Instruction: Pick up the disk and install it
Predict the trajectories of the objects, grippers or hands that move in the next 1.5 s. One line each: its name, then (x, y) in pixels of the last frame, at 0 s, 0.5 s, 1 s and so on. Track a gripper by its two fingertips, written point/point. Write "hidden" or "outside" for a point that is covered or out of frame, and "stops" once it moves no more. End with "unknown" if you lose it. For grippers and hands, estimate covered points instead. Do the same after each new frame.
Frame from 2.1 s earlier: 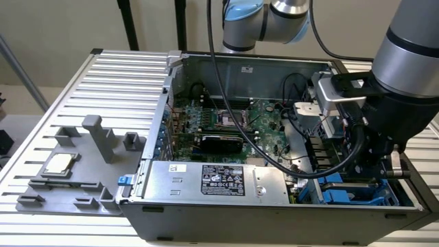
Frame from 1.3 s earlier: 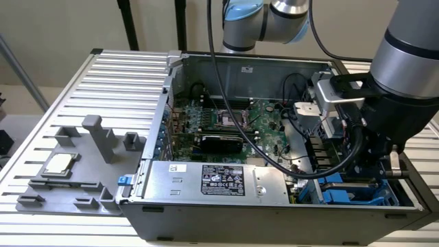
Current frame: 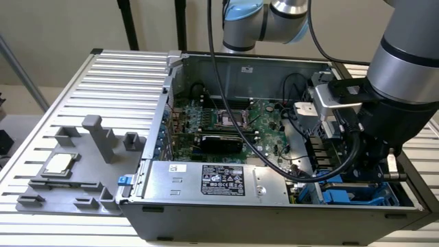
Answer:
gripper: (351, 170)/(353, 175) (352, 166)/(355, 173) (346, 162)/(349, 170) (344, 162)/(347, 169)

